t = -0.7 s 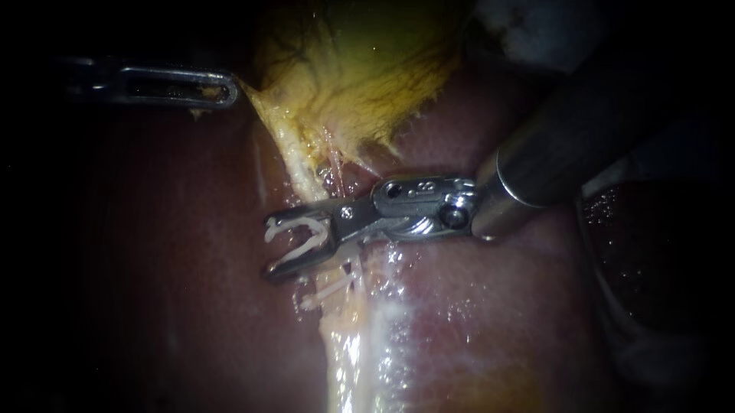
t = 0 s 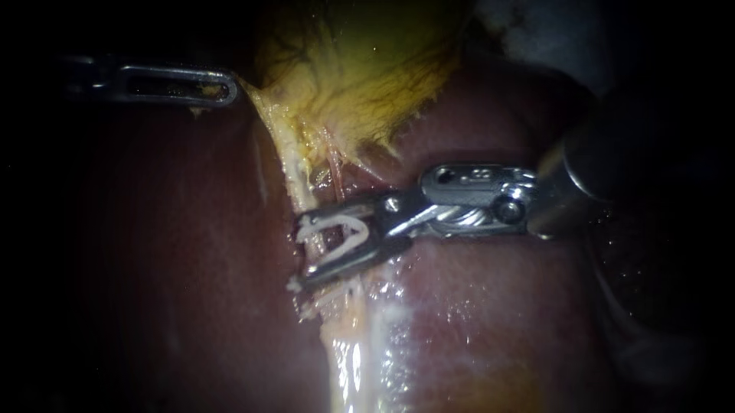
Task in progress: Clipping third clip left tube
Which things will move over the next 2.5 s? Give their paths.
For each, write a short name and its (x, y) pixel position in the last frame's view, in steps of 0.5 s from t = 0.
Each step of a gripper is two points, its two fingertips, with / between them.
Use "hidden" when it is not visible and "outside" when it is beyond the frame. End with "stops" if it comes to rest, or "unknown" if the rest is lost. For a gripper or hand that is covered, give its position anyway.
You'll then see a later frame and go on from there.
white surgical clip: (332, 243) (330, 245) (327, 248) (320, 250) (307, 222) (297, 219)
right gripper: (297, 220)/(293, 286) (296, 227)/(293, 285) (294, 234)/(293, 285) (283, 244)/(291, 283) (271, 217)/(279, 248) (261, 221)/(265, 235)

